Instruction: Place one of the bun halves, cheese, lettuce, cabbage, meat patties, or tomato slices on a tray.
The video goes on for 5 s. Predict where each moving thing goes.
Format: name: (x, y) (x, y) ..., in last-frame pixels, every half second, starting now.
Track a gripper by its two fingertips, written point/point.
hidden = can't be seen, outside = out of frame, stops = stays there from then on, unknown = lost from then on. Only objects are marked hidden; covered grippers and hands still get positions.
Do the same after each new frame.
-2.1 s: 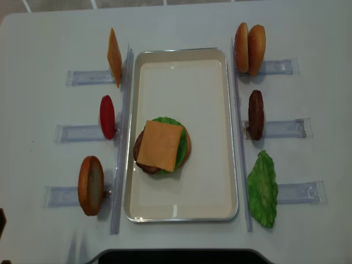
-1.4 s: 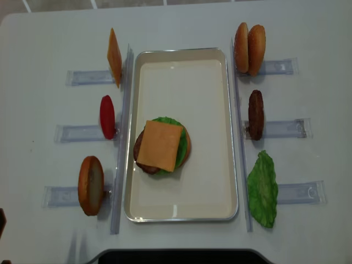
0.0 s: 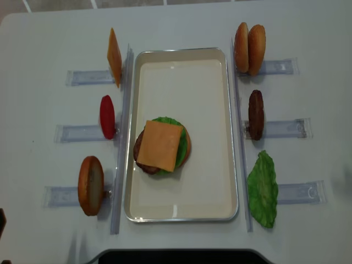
sesame top bun half: (241, 48) (241, 48) (241, 48) (241, 48) (241, 48) (241, 48) (241, 48) (241, 47) (240, 42) (236, 32) (229, 29)
right gripper: outside outside (344, 28)/(351, 25) (266, 20)/(291, 16) (241, 23)/(268, 17) (231, 30)/(256, 23) (229, 42)/(253, 35) (231, 48)/(249, 42) (235, 40)/(245, 38) (231, 27)/(242, 24) (224, 22)/(236, 19)

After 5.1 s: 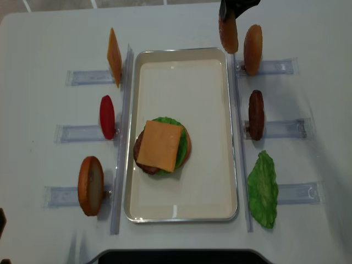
sesame top bun half: (228, 29) (236, 90) (186, 108) (164, 106) (158, 105) (162, 113) (152, 129) (148, 134) (147, 136) (146, 136) (153, 135)
right gripper: (223, 21)/(235, 19) (231, 85)/(244, 82) (183, 102)/(197, 100) (163, 101)/(178, 99) (159, 102)/(173, 100) (163, 109)/(176, 108) (153, 125)/(167, 124) (149, 130)/(162, 130) stops

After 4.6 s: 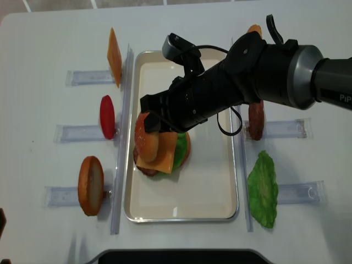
sesame top bun half: (146, 136) (154, 135) (158, 136) (160, 136) stops
right gripper: (147, 132)/(161, 131) (150, 130)/(162, 131) (155, 132)/(165, 133) (160, 132)/(175, 132) (165, 130)/(187, 129) (178, 89)/(205, 87) (186, 64)/(216, 62) outside outside outside outside

